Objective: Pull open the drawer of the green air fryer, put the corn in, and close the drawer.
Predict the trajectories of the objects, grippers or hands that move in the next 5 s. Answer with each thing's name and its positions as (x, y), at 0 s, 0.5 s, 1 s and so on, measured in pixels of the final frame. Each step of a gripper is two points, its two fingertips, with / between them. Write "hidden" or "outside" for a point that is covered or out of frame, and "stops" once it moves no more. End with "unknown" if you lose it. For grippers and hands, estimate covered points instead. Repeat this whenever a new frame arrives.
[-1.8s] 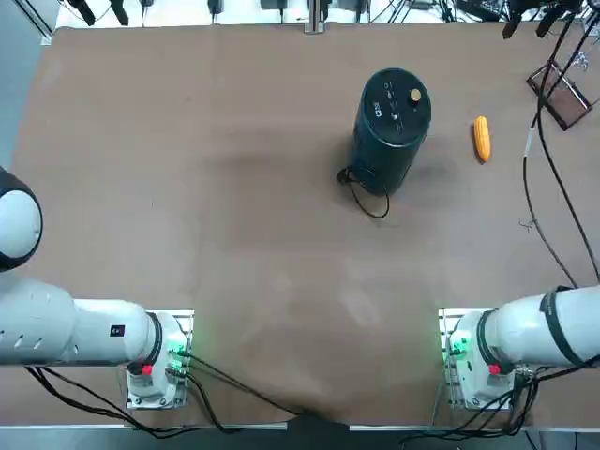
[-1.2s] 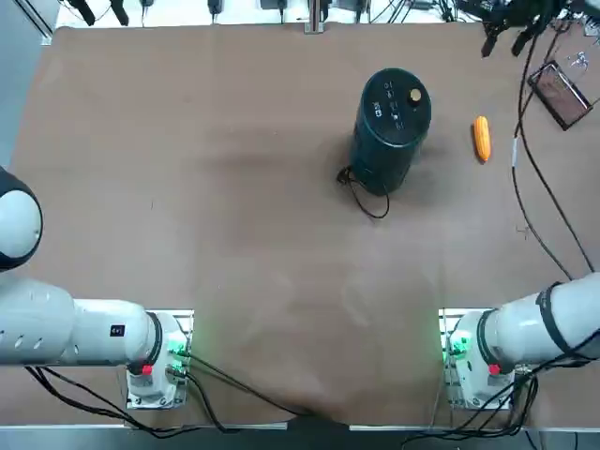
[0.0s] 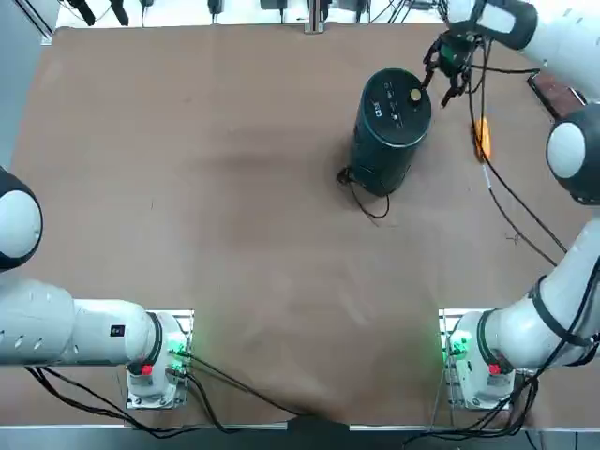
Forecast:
green air fryer drawer: (397, 148) (397, 148) (397, 148) (397, 148) (397, 148) (397, 148) (397, 148) (398, 148) (401, 147) (411, 141) (422, 136)
right gripper: (424, 87)/(443, 104) (427, 96)/(442, 119) (429, 105)/(440, 131) (430, 109)/(438, 137) (429, 110)/(436, 138) (425, 109)/(431, 138) (423, 109)/(428, 138) (426, 115)/(428, 131) (427, 115)/(430, 130) (437, 110)/(442, 124) (446, 106)/(452, 120)

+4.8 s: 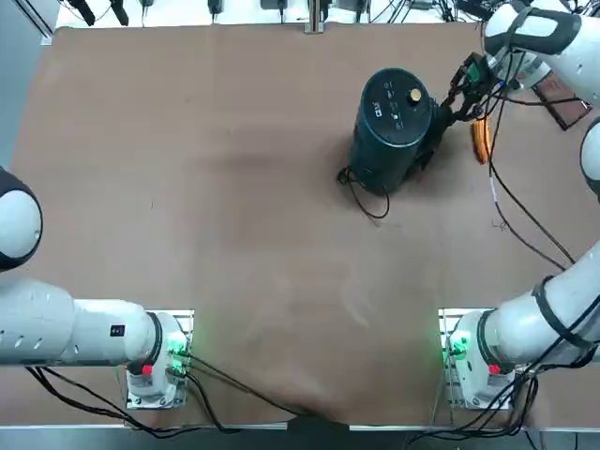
yellow corn cob: (482, 139) (482, 139) (482, 139) (482, 139) (482, 139) (482, 139) (483, 139) (484, 129) (481, 115) (461, 103) (442, 109)
right gripper: (443, 107)/(449, 120) (449, 106)/(455, 120) (450, 99)/(458, 120) (460, 95)/(473, 120) (474, 102)/(494, 121) (479, 119)/(501, 129) (475, 130)/(495, 136) (475, 122)/(494, 127) (472, 109)/(489, 112) (452, 96)/(469, 98) (434, 98)/(450, 102)

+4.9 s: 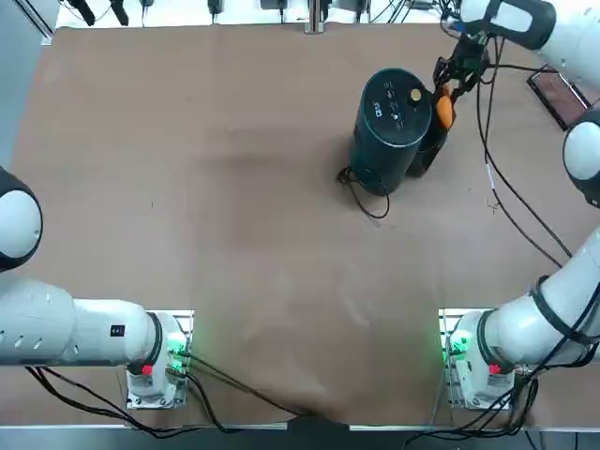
yellow corn cob: (444, 107) (437, 113) (434, 115) hidden hidden hidden (423, 139) stops
right gripper: (436, 97)/(453, 100) (430, 100)/(446, 105) (425, 99)/(443, 107) (425, 97)/(447, 108) (439, 97)/(461, 108) (455, 98)/(476, 116) (459, 98)/(475, 122) (455, 100)/(468, 125) (450, 102)/(462, 127) (444, 104)/(457, 128) (447, 105)/(455, 122)

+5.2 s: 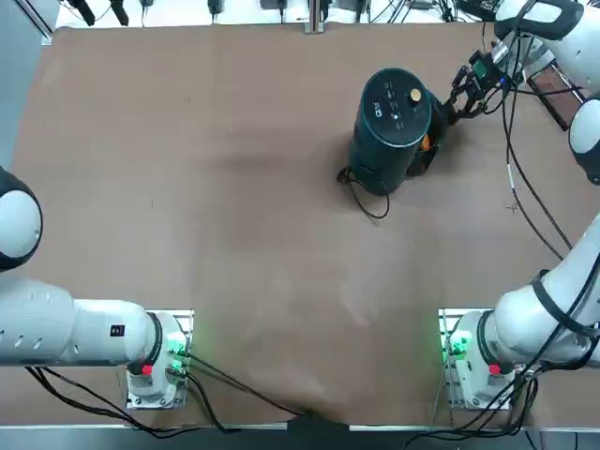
green air fryer drawer: (425, 134) (416, 139) (411, 141) (408, 143) (403, 145) stops
right gripper: (448, 106)/(455, 119) (436, 106)/(443, 120) (432, 107)/(438, 121) (429, 108)/(434, 123) (425, 110)/(431, 125) (424, 112)/(429, 127) (422, 107)/(430, 126) (416, 92)/(430, 125) (426, 90)/(440, 119) (447, 75)/(466, 99) (477, 53)/(504, 67)

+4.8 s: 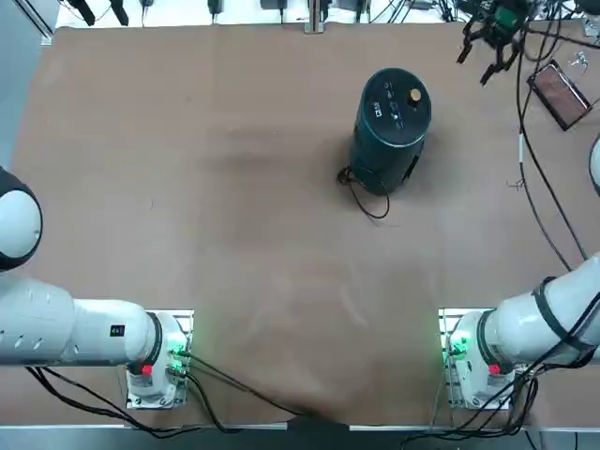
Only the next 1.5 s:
right gripper: (459, 62)/(483, 83) (494, 45)/(525, 52) (505, 27)/(539, 30) (509, 19)/(544, 22)

